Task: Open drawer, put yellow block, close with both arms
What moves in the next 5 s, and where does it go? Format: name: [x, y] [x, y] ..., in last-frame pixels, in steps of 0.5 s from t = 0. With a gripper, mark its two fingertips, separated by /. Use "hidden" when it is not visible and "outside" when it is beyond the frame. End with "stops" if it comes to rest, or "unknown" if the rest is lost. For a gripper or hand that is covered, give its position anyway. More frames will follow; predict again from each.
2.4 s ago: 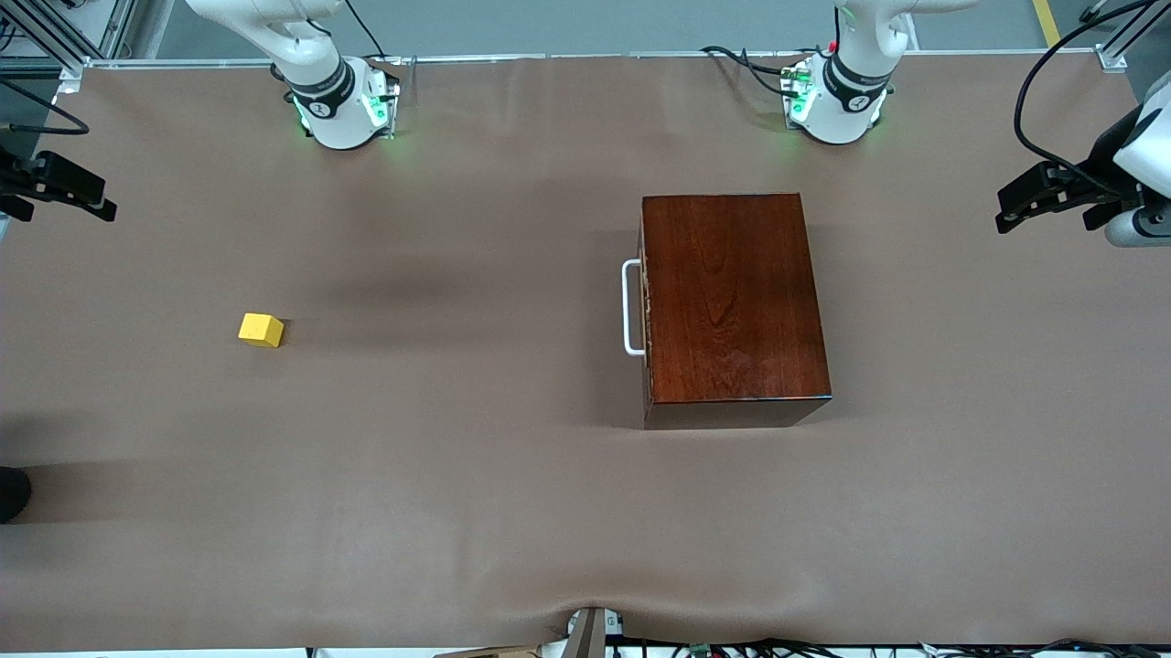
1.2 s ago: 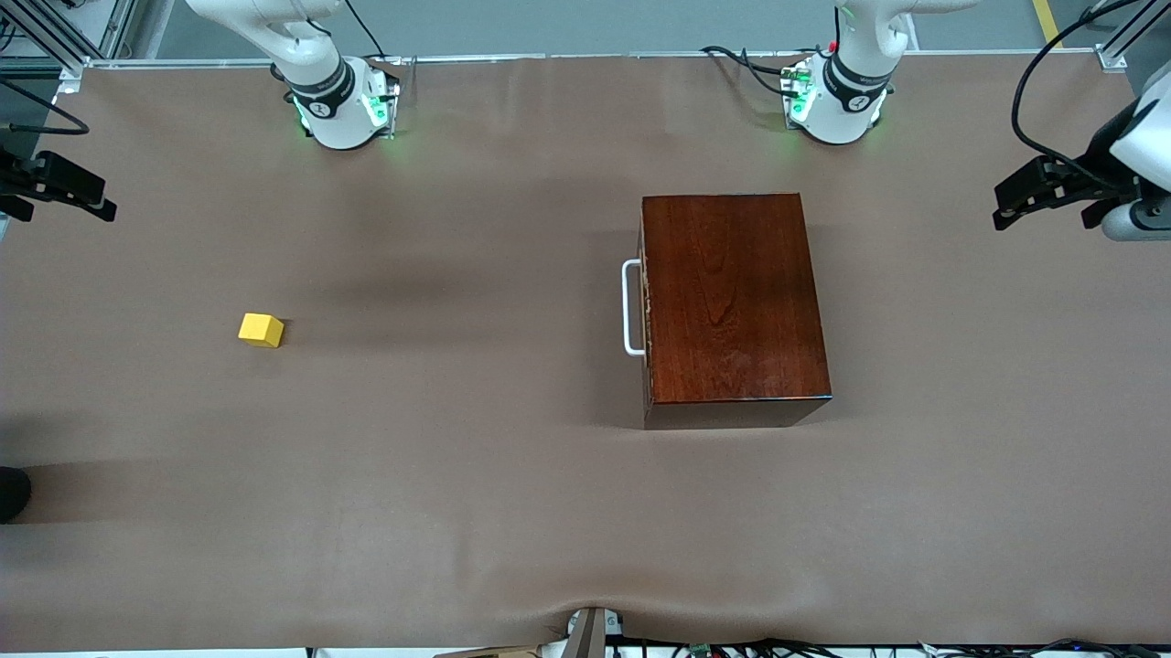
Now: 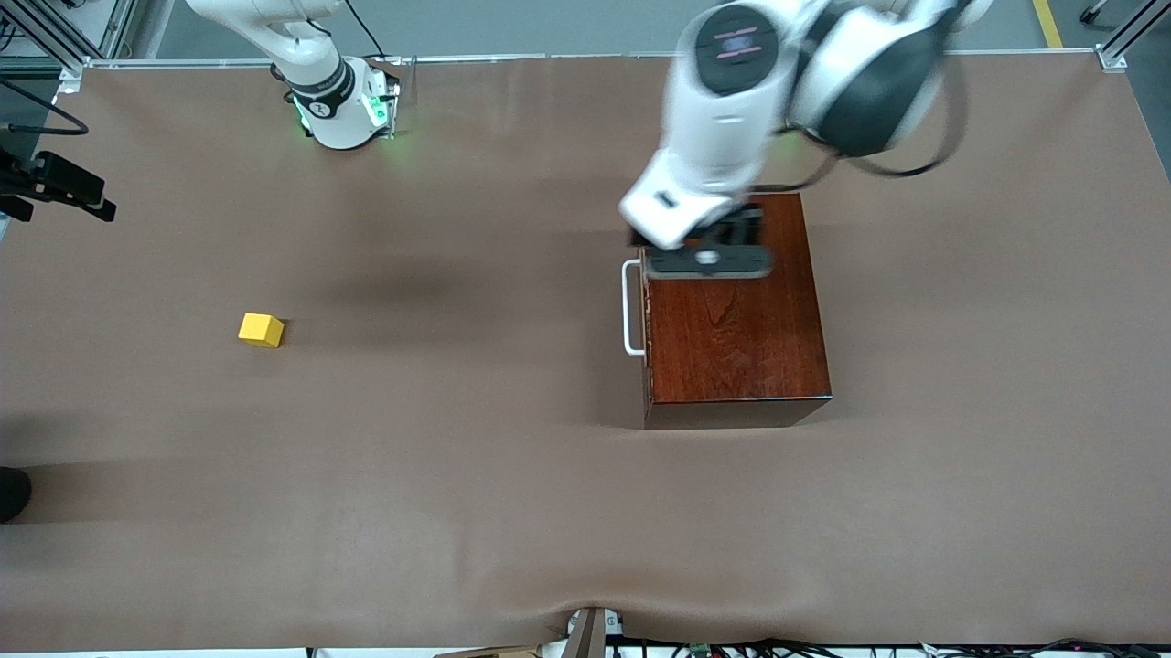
wooden drawer with white handle: [712, 307] [712, 307] [712, 307] [712, 307] [712, 307] [711, 307] [703, 308] [694, 309] [687, 309] [679, 309] [669, 310]
robot's left gripper: [647, 255]/[715, 253] [578, 297]/[635, 289] [572, 308]/[624, 300] [576, 312]/[627, 303] [580, 315]/[629, 306] [577, 316]/[626, 309] [567, 319]/[616, 311] [554, 319]/[604, 312] [549, 320]/[599, 313] [542, 321]/[593, 315] [530, 321]/[581, 316]

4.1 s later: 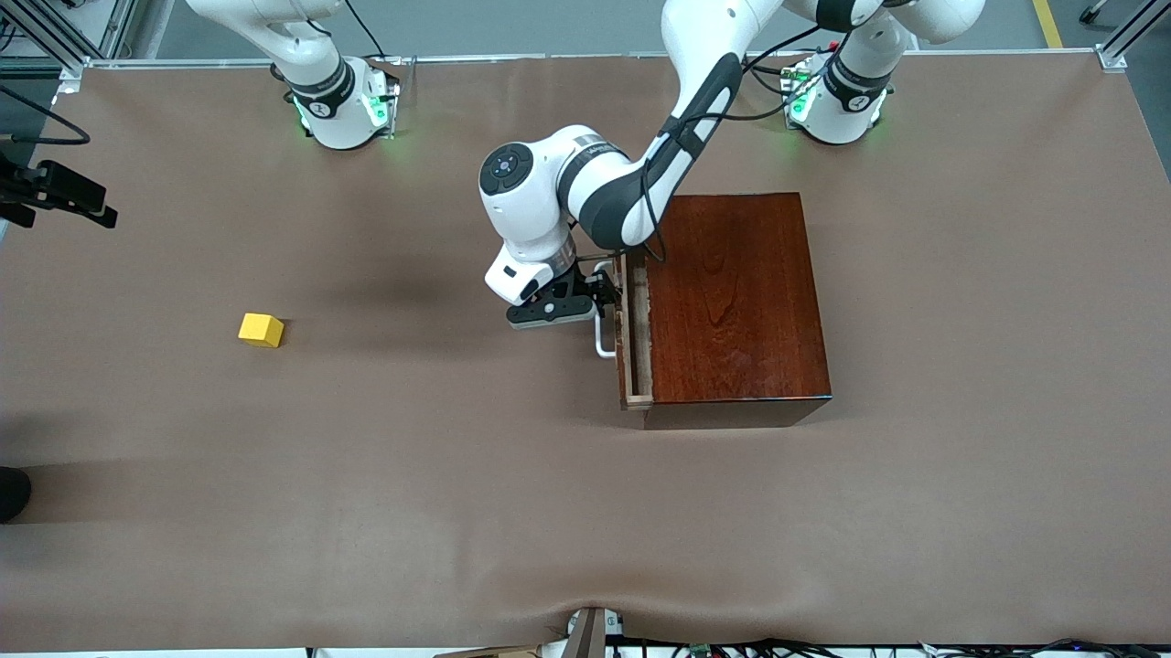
wooden drawer with white handle: [686, 309] [676, 309] [666, 310] [657, 311] stops
robot's left gripper: [548, 320]/[598, 313] [541, 322]/[592, 315] [525, 321]/[577, 316] [516, 323]/[568, 317] [513, 326]/[564, 318] [512, 327]/[564, 318] [506, 326]/[559, 318] [512, 321]/[566, 312] [614, 317]/[683, 305] [820, 336]/[898, 327] [933, 321]/[1012, 315]
robot's right gripper: [35, 220]/[111, 221] [33, 222]/[109, 224] [32, 222]/[108, 224] [35, 224]/[110, 225] [36, 226]/[112, 227] [31, 225]/[106, 227] [29, 226]/[104, 229] [29, 226]/[103, 229] [31, 228]/[105, 232] [69, 265]/[136, 268] [89, 309]/[152, 314]

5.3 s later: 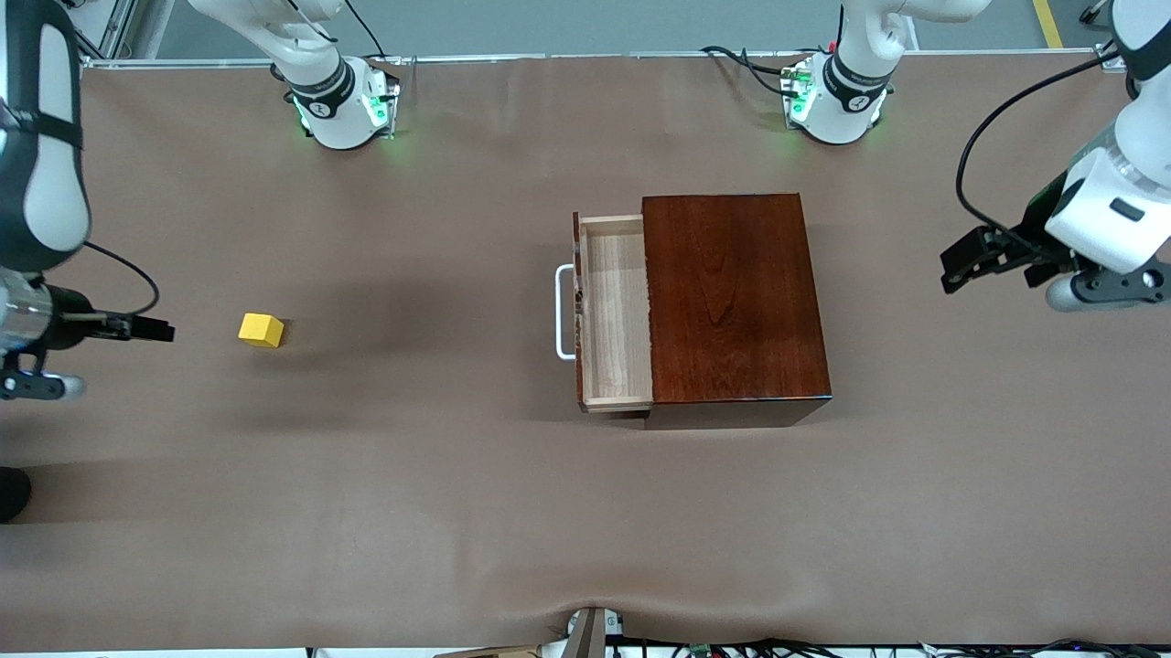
yellow block: [262, 331] [262, 331] [262, 331] [263, 330] [264, 330] [263, 327] [246, 324] [243, 320] [290, 315] [366, 309] [440, 299]
robot's left gripper: [948, 286]/[1025, 280] [960, 246]/[1035, 240] [966, 243]/[1044, 241] [992, 245]/[1073, 243] stops
robot's right gripper: [107, 329]/[168, 334] [159, 347]/[214, 351] [192, 342]/[241, 346] [218, 336]/[264, 340] [233, 333]/[266, 337] [246, 327]/[272, 331] [221, 323]/[249, 328] [215, 320]/[244, 329] [265, 311]/[292, 329] [338, 300]/[361, 324] [437, 288]/[455, 317]

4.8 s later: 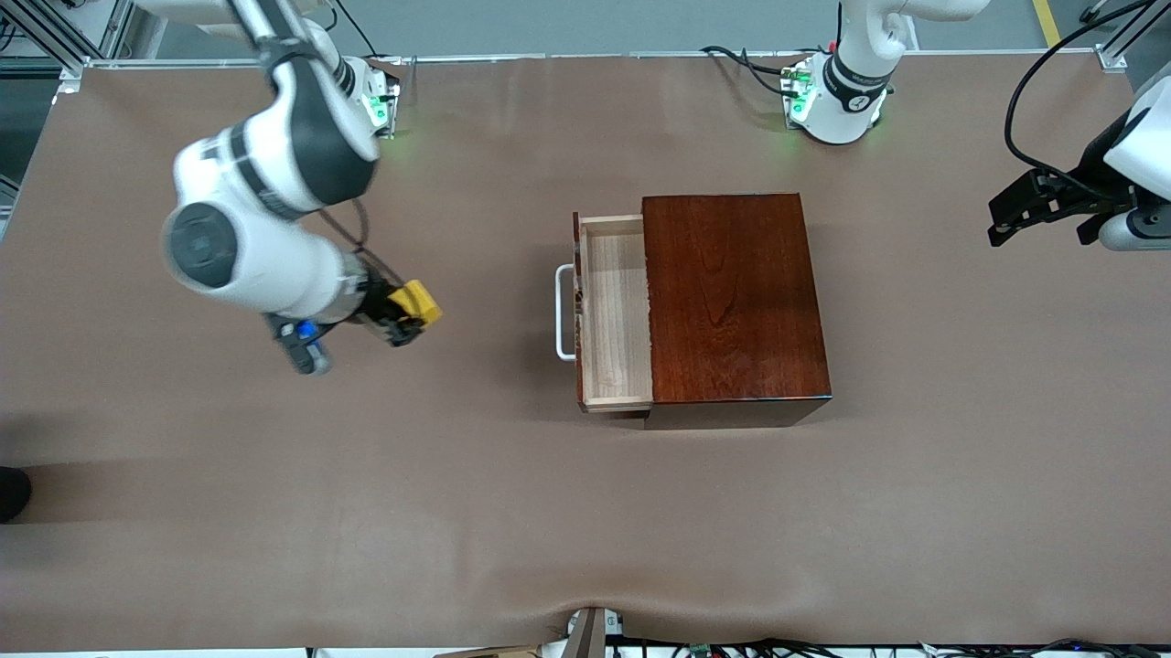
yellow block: [415, 305] [485, 289] [540, 281] [584, 280] [605, 283] [609, 290] stops
robot's right gripper: [397, 296]/[416, 324] [482, 277]/[496, 307] [534, 265]/[544, 296] [583, 267]/[591, 296] [602, 276]/[609, 304] [603, 282]/[610, 310] [609, 278]/[616, 315] [593, 260]/[604, 312] [563, 271]/[570, 330] [491, 279]/[492, 344] [436, 250]/[438, 316]

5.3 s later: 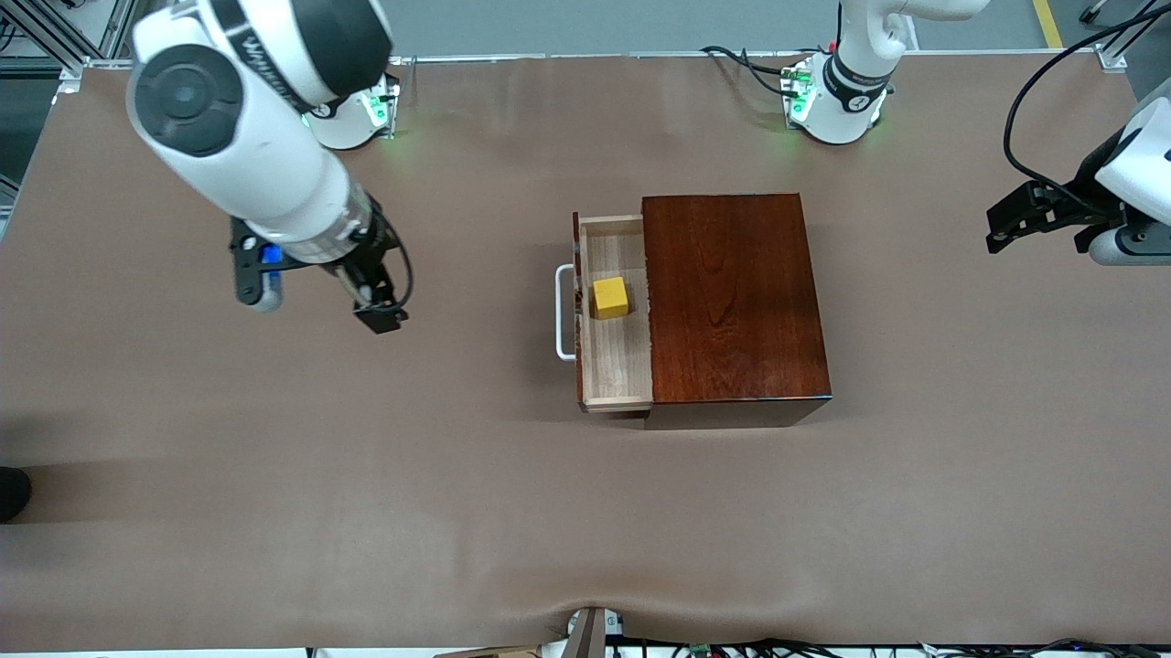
yellow block: [611, 296] [611, 296] [611, 296] [611, 296] [611, 296] [611, 296] [611, 296] [611, 296] [612, 297] [621, 297] [640, 296]
wooden drawer with white handle: [648, 311] [648, 311] [648, 311] [648, 311] [648, 311] [648, 311] [648, 311] [648, 311] [649, 311] [658, 311] [677, 310]
robot's left gripper: [992, 247]/[1074, 246] [973, 245]/[1054, 247] [795, 247]/[872, 251] [632, 268]/[698, 253] [552, 285]/[609, 261] [505, 298]/[554, 271] [499, 307]/[539, 275] [512, 328]/[546, 293] [514, 330]/[547, 295] [523, 331]/[555, 295] [547, 335]/[577, 295]
robot's right gripper: [389, 250]/[400, 316] [327, 242]/[353, 305] [255, 252]/[294, 308] [176, 250]/[230, 293] [89, 250]/[158, 267] [64, 239]/[138, 245] [70, 219]/[145, 215] [58, 215]/[134, 213] [45, 211]/[123, 214] stops

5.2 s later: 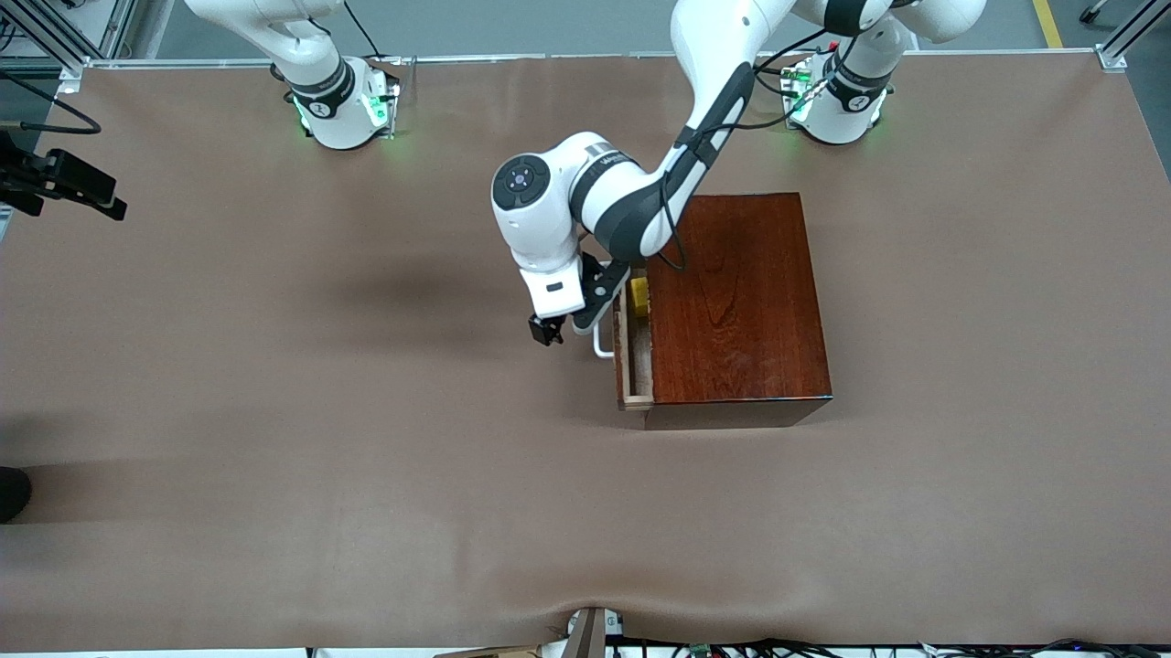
wooden drawer with white handle: [686, 309] [712, 307] stops
robot's left gripper: [558, 338]/[586, 297] [588, 350]/[613, 307] [591, 353]/[616, 309] [579, 351]/[613, 309] [644, 347]/[691, 305] [746, 335]/[805, 298] [883, 316]/[954, 288] [935, 304]/[1009, 283] [969, 287]/[1043, 279] [965, 236]/[1041, 227] [964, 220]/[1042, 215]

